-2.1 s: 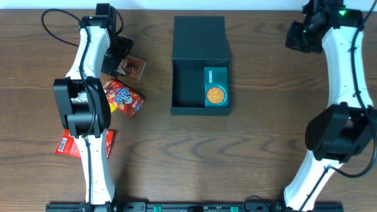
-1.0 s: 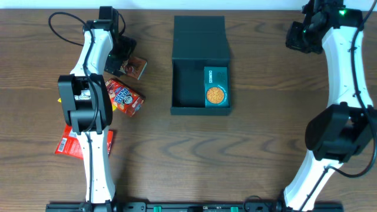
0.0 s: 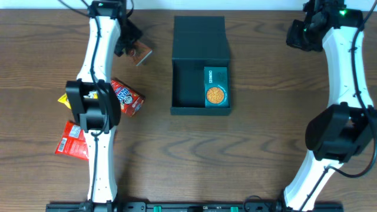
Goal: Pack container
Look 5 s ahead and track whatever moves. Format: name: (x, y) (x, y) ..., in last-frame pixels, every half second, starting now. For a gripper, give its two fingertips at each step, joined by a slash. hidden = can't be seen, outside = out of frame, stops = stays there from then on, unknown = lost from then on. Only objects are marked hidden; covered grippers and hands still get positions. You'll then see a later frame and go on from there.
brown Pocky box: (135, 49) (171, 66) (191, 80) (188, 88) (184, 89) stops
red Hello Panda box: (123, 97) (123, 97) (123, 97) (123, 97) (123, 97) (123, 97) (123, 97) (123, 97) (122, 97) (121, 96) (128, 79)
robot's left gripper: (124, 50)/(137, 39) (166, 55)/(183, 50) (182, 76)/(202, 77) (174, 81)/(200, 82) (151, 74)/(174, 71) (119, 80)/(142, 68) (111, 92)/(136, 80) (118, 107)/(140, 94) (116, 107)/(137, 93) (110, 110)/(130, 95) (118, 88)/(134, 78)
robot's right gripper: (291, 41)/(294, 42) (304, 43)/(307, 44) (304, 42)/(308, 44) (304, 43)/(307, 45) (304, 43)/(307, 45) (304, 42)/(307, 43) (304, 39)/(308, 40) (303, 40)/(307, 41) stops

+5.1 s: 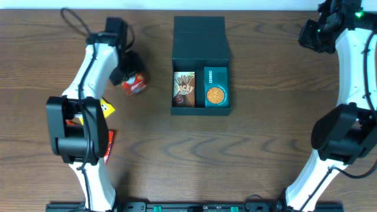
red Hello Panda box: (130, 75) (194, 63) (216, 76) (216, 78) (216, 81) stops
robot's left gripper: (124, 78)/(141, 69) (186, 61)/(206, 58) (208, 78)/(230, 78) (196, 79)/(222, 78) (78, 55)/(103, 37) (62, 59)/(88, 41) (62, 59)/(88, 40) (59, 70)/(87, 52) (72, 107)/(97, 90) (72, 123)/(93, 105) (75, 114)/(94, 96)
robot's right gripper: (302, 41)/(306, 42) (302, 40)/(307, 42) (302, 43)/(307, 44) (302, 43)/(306, 45) (246, 48)/(246, 48) (210, 78)/(210, 78) (207, 87)/(207, 87) (215, 67)/(215, 67) (235, 38)/(235, 38) (236, 39)/(251, 38) (235, 39)/(251, 39)

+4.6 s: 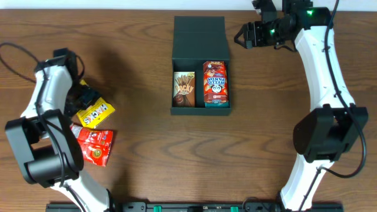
yellow Hacks candy bag: (86, 104) (86, 104) (87, 104) (95, 77) (157, 63) (189, 85) stops
robot's left gripper: (71, 125)/(91, 106) (75, 112)/(95, 94) (83, 112)/(96, 101) (93, 83)/(96, 81) (185, 68)/(188, 68) (179, 75)/(205, 74) (189, 70)/(190, 70) (188, 85)/(188, 85) (179, 72)/(180, 72) (121, 110)/(121, 109) (89, 165)/(101, 137)
robot's right gripper: (235, 39)/(252, 38) (235, 40)/(251, 40) (236, 40)/(251, 41) (239, 36)/(254, 38) (258, 33)/(273, 36) (259, 36)/(274, 39) (259, 36)/(274, 39) (259, 37)/(274, 40) (259, 37)/(274, 41) (259, 26)/(276, 28) (260, 19)/(278, 22)

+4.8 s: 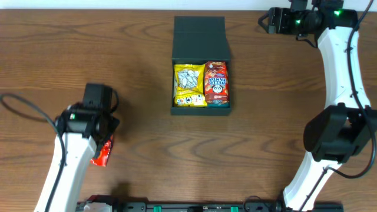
red candy bag: (84, 143) (84, 143) (85, 142) (95, 116) (110, 70) (183, 61) (191, 75) (192, 77) (193, 79) (191, 81) (190, 83)
robot's left gripper: (92, 148)/(106, 126) (85, 164)/(91, 136) (86, 159)/(94, 133) (86, 138)/(88, 134) (110, 76)/(112, 74) (182, 67)/(183, 67) (185, 80)/(197, 79) (163, 63)/(191, 58) (89, 46)/(115, 30) stops
robot's right gripper: (260, 20)/(278, 22) (259, 22)/(277, 25) (259, 22)/(276, 25) (259, 22)/(276, 26) (261, 21)/(277, 25) (286, 25)/(302, 32) (291, 26)/(308, 34) (287, 32)/(287, 32) (212, 50)/(212, 50) (194, 79)/(194, 79) (198, 70)/(198, 70)

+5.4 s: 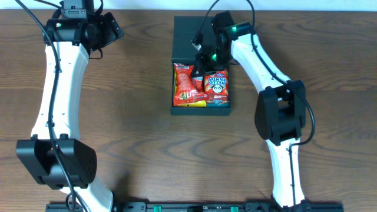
robot's left gripper: (88, 45)/(114, 30) (88, 43)/(114, 28) (88, 42)/(114, 26) (87, 41)/(114, 26) (87, 41)/(114, 26) (87, 40)/(113, 25) (87, 40)/(113, 25) (96, 40)/(122, 25) (136, 55)/(156, 41) (155, 47)/(155, 46) (157, 48)/(157, 47)
robot's right gripper: (192, 77)/(192, 77) (192, 79)/(192, 79) (190, 84)/(190, 84) (192, 91)/(192, 91) (190, 85)/(190, 85) (183, 99)/(183, 99) (185, 101)/(185, 101) (202, 48)/(202, 48) (231, 52)/(231, 52) (234, 55)/(234, 55) (223, 56)/(223, 56)

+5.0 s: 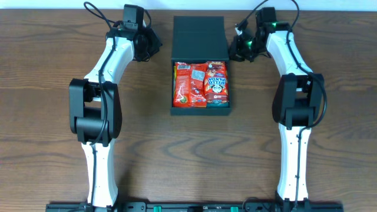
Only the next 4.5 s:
red Hello Panda box: (216, 82) (215, 80) (214, 79) (208, 81) (206, 82) (206, 82) (206, 83) (206, 83) (207, 84) (207, 86)
yellow Hacks candy bag: (190, 85) (188, 85) (188, 85) (182, 85) stops
red candy bag: (190, 85) (189, 85) (189, 85) (183, 85) stops
dark green box with hinged lid: (200, 66) (197, 65) (197, 65) (192, 66) (190, 66) (190, 66) (190, 63) (191, 59) (193, 57) (196, 56)
teal cookie box: (216, 87) (216, 85) (216, 84) (209, 86) (207, 87) (207, 87) (207, 87) (207, 88) (207, 89) (207, 91)
robot's left gripper: (157, 48)/(157, 47) (152, 48)/(152, 48) (154, 61)/(155, 61) (160, 62)/(160, 62) (159, 60)/(159, 59) (158, 55)/(158, 54) (162, 51)/(162, 51) (164, 45)/(164, 45) (170, 33)/(171, 33) (175, 26)/(175, 26)
robot's right gripper: (223, 56)/(223, 56) (227, 48)/(227, 48) (231, 80)/(231, 80) (221, 88)/(221, 88) (220, 84)/(220, 84) (222, 54)/(222, 54) (216, 58)/(216, 58) (210, 46)/(210, 46) (209, 43)/(209, 43) (209, 41)/(209, 41)

